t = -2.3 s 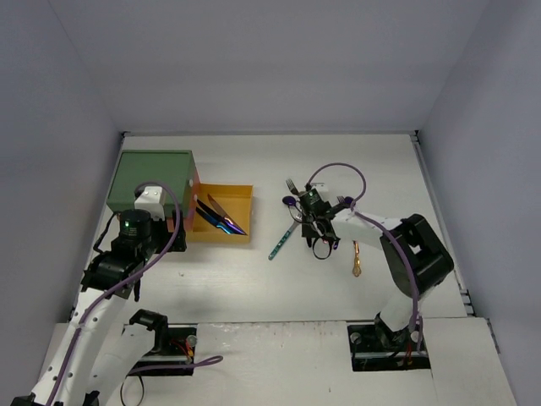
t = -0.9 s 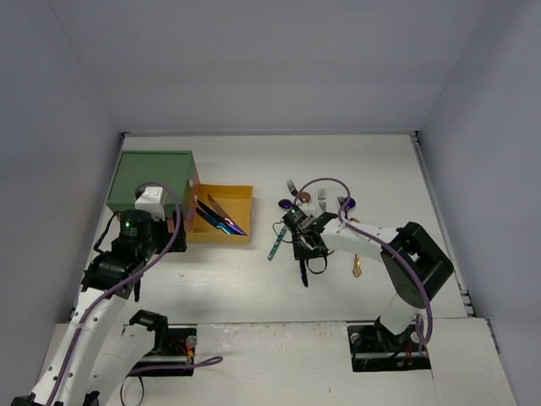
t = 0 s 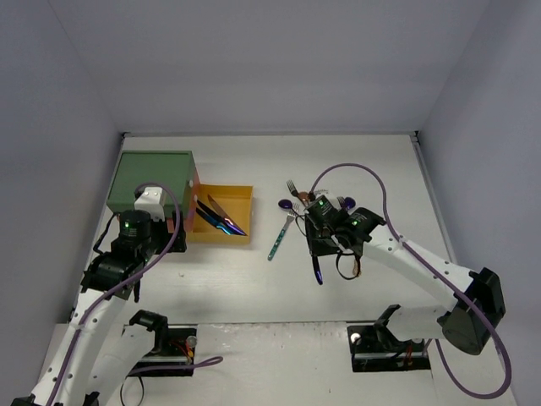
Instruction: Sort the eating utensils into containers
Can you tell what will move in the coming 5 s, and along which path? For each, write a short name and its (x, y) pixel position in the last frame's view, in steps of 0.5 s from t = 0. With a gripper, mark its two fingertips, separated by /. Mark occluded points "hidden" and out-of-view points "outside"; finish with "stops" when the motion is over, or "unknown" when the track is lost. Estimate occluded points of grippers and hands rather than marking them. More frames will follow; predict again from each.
iridescent blue knife: (314, 251) (262, 193) (229, 191) (225, 207) (228, 215) (229, 215) (229, 215) (229, 215) (228, 215) (211, 213) hidden
yellow drawer: (221, 214) (221, 214) (221, 214) (221, 214) (221, 214) (221, 214) (221, 214) (221, 214) (219, 214) (202, 211) (183, 211)
robot's left gripper: (155, 232)/(183, 232) (155, 232)/(183, 232) (155, 232)/(183, 232) (156, 232)/(183, 232) (156, 232)/(183, 232) (140, 186)/(171, 184) (115, 163)/(144, 155) (98, 171)/(125, 160) (115, 174)/(140, 163) (124, 171)/(146, 161) (129, 170)/(150, 159)
robot's right gripper: (313, 251)/(315, 251) (268, 199)/(269, 198) (230, 195)/(231, 194) (227, 212)/(228, 211) (226, 218)/(232, 213) (253, 181)/(266, 176) (275, 198)/(288, 194) (272, 211)/(285, 208) (257, 215)/(268, 211) (234, 207)/(245, 203) (214, 207)/(224, 204)

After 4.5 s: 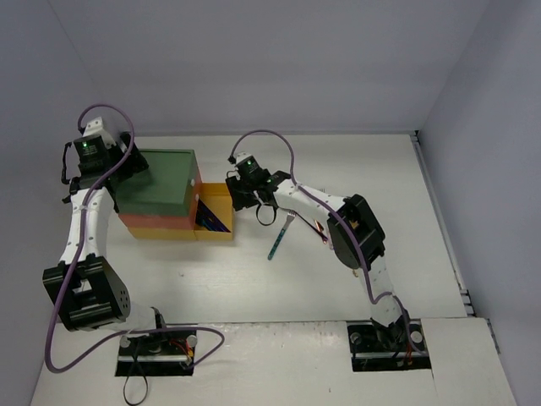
yellow drawer: (204, 211) (184, 211) (172, 211) stops
red drawer: (166, 199) (169, 197) (170, 197) (173, 199) (173, 200) (173, 199) (173, 199) (173, 199) (173, 199) (188, 199) (209, 199)
robot's left gripper: (123, 171)/(146, 161) (128, 170)/(150, 159) (129, 171)/(151, 161) (130, 177)/(152, 166) (132, 174)/(155, 165) stops
robot's right gripper: (236, 206)/(246, 203) (216, 207)/(226, 203) (204, 213)/(213, 209) (213, 196)/(221, 192) (212, 201)/(218, 197) (203, 196)/(208, 191) (204, 204)/(207, 200) (201, 202)/(205, 197) (203, 199)/(204, 198) (220, 199)/(221, 198) (242, 200)/(243, 199)

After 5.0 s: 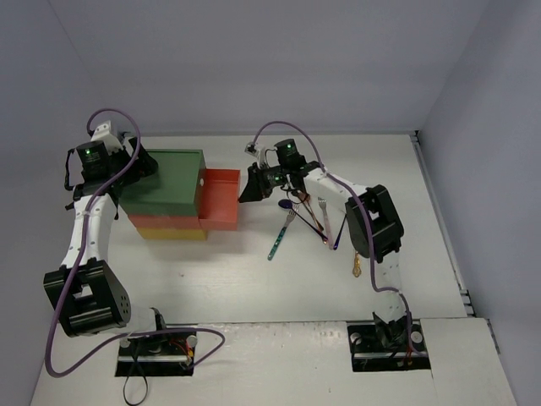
ornate gold spoon: (356, 246) (356, 246) (356, 246) (356, 246) (356, 246) (356, 246) (354, 243) (348, 218) (267, 169) (227, 177) (225, 189)
robot's left gripper: (134, 172)/(156, 163) (133, 172)/(155, 163) (113, 169)/(140, 159) (121, 195)/(155, 192) (134, 226)/(166, 224) (139, 231)/(169, 229) stops
robot's right gripper: (241, 201)/(242, 199) (250, 196)/(256, 191) (305, 179)/(321, 176) (350, 225)/(363, 228) (355, 237)/(363, 239) (357, 241)/(357, 241) (357, 238)/(357, 238) (351, 212)/(351, 212) (273, 161)/(273, 161) (221, 171)/(221, 171) (225, 185)/(225, 185)

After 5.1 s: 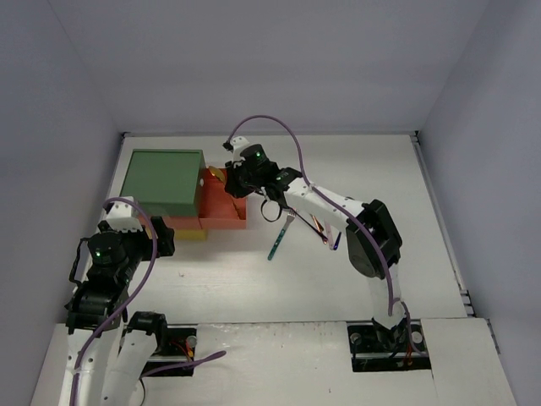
dark blue spoon: (343, 222) (343, 222) (343, 222) (343, 222) (343, 222) (343, 222) (340, 219) (302, 163) (235, 166) (223, 178) (225, 195)
robot's right gripper: (227, 189)/(227, 189) (230, 192)/(232, 191) (240, 180)/(253, 174) (337, 196)/(348, 197) (343, 214)/(348, 216) (341, 221)/(345, 222) (344, 217)/(344, 217) (306, 160)/(306, 160) (232, 165)/(232, 165) (221, 179)/(221, 179) (226, 195)/(226, 195)

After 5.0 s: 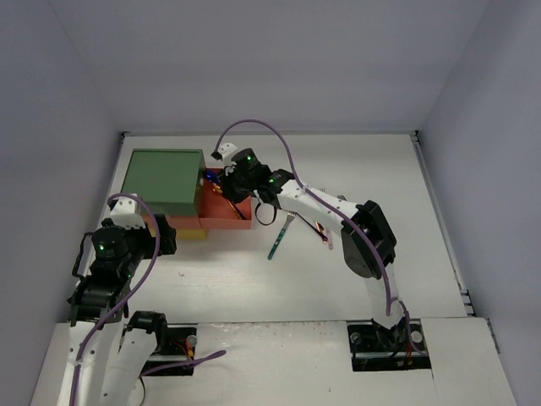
purple spoon: (303, 219) (303, 219) (303, 219) (303, 219) (303, 219) (302, 219) (296, 218) (270, 199) (244, 180) (230, 175) (230, 188)
robot's right gripper: (226, 195)/(226, 195) (227, 197)/(227, 197) (225, 202)/(233, 197) (254, 182)/(264, 175) (292, 211)/(301, 206) (299, 222)/(306, 218) (299, 221)/(300, 221) (299, 200)/(299, 200) (238, 155)/(238, 155) (232, 193)/(232, 193) (230, 200)/(233, 198)

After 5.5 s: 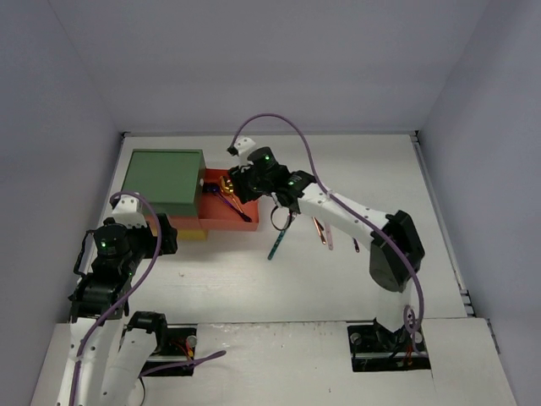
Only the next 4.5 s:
copper spoon: (314, 217) (314, 217) (314, 217) (312, 217) (311, 217) (276, 177) (241, 173) (232, 194) (230, 190) (227, 185)
robot's right gripper: (238, 191)/(247, 185) (312, 195)/(319, 194) (310, 209)/(315, 208) (306, 204)/(309, 204) (308, 204)/(308, 204) (283, 153)/(283, 153) (226, 158)/(226, 158) (225, 184)/(225, 184) (225, 184)/(225, 184) (219, 176)/(219, 176)

